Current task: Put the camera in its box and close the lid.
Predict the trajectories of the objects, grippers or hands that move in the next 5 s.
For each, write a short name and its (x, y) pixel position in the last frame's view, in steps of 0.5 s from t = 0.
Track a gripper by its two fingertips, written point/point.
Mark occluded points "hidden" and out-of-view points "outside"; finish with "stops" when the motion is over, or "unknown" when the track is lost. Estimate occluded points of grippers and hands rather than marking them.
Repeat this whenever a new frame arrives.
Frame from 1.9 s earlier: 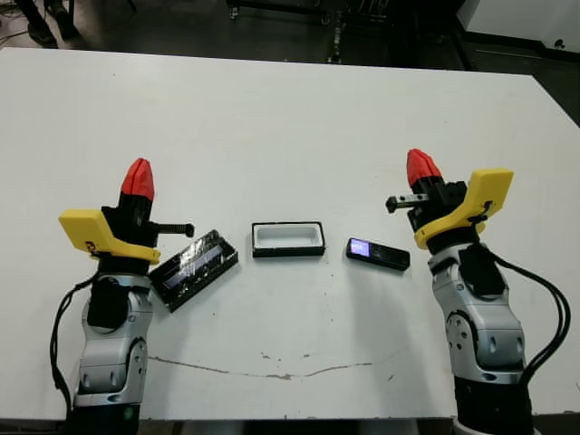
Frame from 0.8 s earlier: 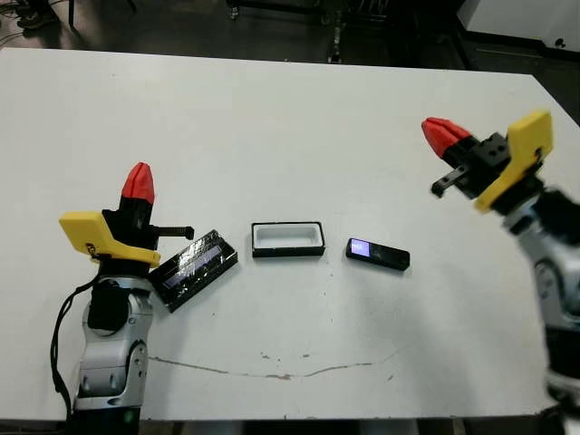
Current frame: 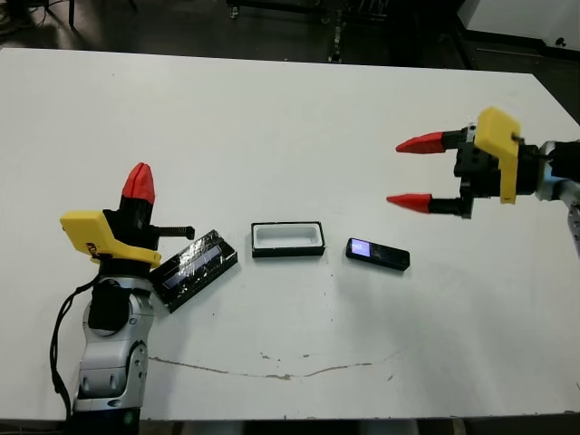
small black camera: (378, 254) (378, 254) (378, 254) (378, 254) (378, 254) (378, 254) (378, 254) (377, 255) (376, 256) (378, 251) (366, 217)
right gripper: (386, 198)/(395, 149) (382, 237)/(384, 179) (379, 254)/(379, 198) (377, 265)/(375, 212) (376, 269)/(376, 218) (375, 273)/(377, 224) (372, 274)/(375, 233) (366, 267)/(368, 241) (364, 265)/(366, 244) (366, 258)/(367, 239) (354, 222)/(356, 203)

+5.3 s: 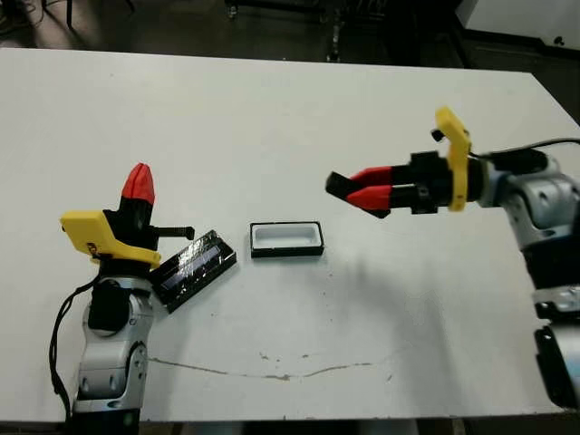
small black camera: (358, 195) (310, 206) (290, 211) (285, 216) (287, 225) (288, 231) stops
right gripper: (346, 198)/(348, 179) (299, 211)/(299, 192) (279, 217)/(278, 198) (273, 223)/(273, 204) (275, 233)/(275, 214) (277, 240)/(277, 221) (278, 243)/(277, 224) (280, 245)/(278, 225) (288, 256)/(281, 219) (291, 233)/(290, 185) (283, 196)/(293, 156)

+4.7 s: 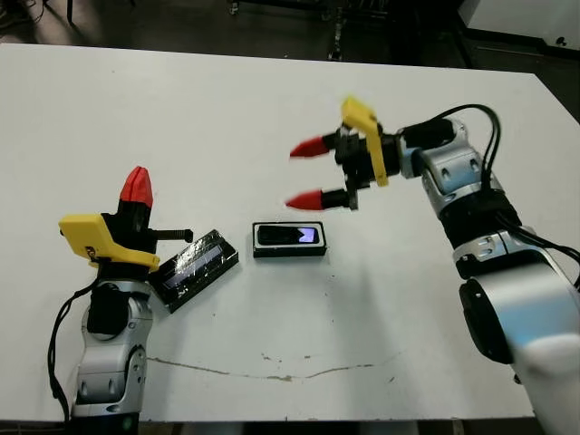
left gripper: (137, 166)/(142, 167) (138, 167)/(143, 168) (139, 167)/(144, 168) (138, 167)/(144, 168) (138, 167)/(143, 168) (137, 166)/(142, 167) (142, 166)/(148, 168) (158, 172)/(168, 182) (171, 187)/(189, 212) (178, 205)/(206, 242) (184, 221)/(218, 269)
right gripper: (285, 204)/(290, 155) (281, 188)/(296, 157) (277, 211)/(279, 204) (274, 224)/(276, 219) (275, 228)/(276, 224) (291, 197)/(292, 193) (322, 169)/(324, 165) (363, 152)/(365, 147) (376, 150)/(379, 144) (379, 154)/(382, 149) (381, 158)/(384, 153)

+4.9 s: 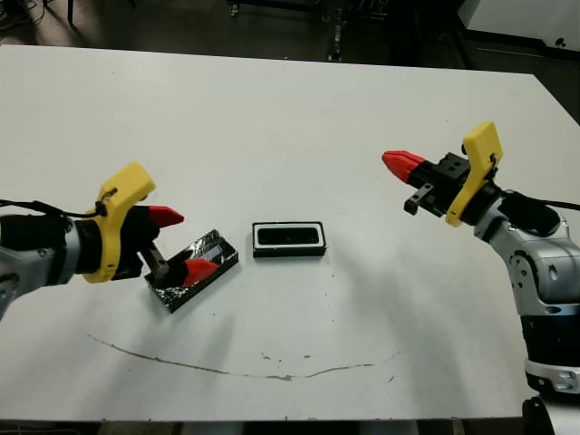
glossy black box lid: (192, 271) (192, 271) (192, 271) (192, 271) (192, 271) (192, 269) (192, 256) (196, 215) (213, 206) (227, 212) (239, 218)
left gripper: (184, 218)/(218, 266) (182, 232)/(216, 277) (181, 242)/(215, 285) (179, 250)/(210, 294) (174, 250)/(209, 290) (175, 253)/(206, 285) (178, 247)/(204, 273) (182, 205)/(207, 233) (202, 191)/(220, 226) (218, 196)/(230, 233) (229, 203)/(240, 239)
right gripper: (382, 158)/(384, 152) (381, 161)/(383, 156) (379, 164)/(382, 159) (379, 167)/(382, 162) (378, 168)/(381, 164) (377, 169)/(380, 164) stops

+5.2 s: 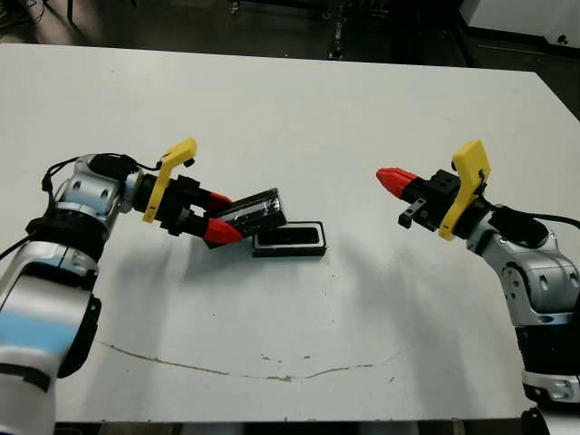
glossy black box lid: (243, 218) (262, 220) (276, 223) (273, 226) (274, 227) (275, 228) (280, 230) (284, 232) (287, 234) stops
left gripper: (233, 203)/(244, 238) (253, 201)/(261, 241) (266, 202)/(274, 243) (263, 208)/(273, 246) (263, 209)/(274, 247) (265, 210)/(275, 248) (269, 211)/(279, 250) (274, 212)/(283, 251) (278, 213)/(287, 253) (280, 215)/(289, 256) (282, 217)/(292, 258)

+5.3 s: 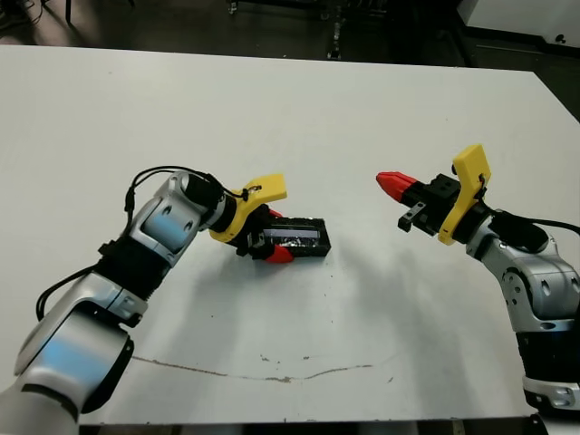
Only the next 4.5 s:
left gripper: (284, 217)/(294, 259) (280, 217)/(288, 261) (279, 214)/(283, 264) (265, 200)/(272, 250) (238, 171)/(251, 211) (210, 142)/(231, 171) (221, 140)/(237, 156) (273, 186)/(276, 191) (288, 220)/(291, 224) (281, 220)/(285, 224)

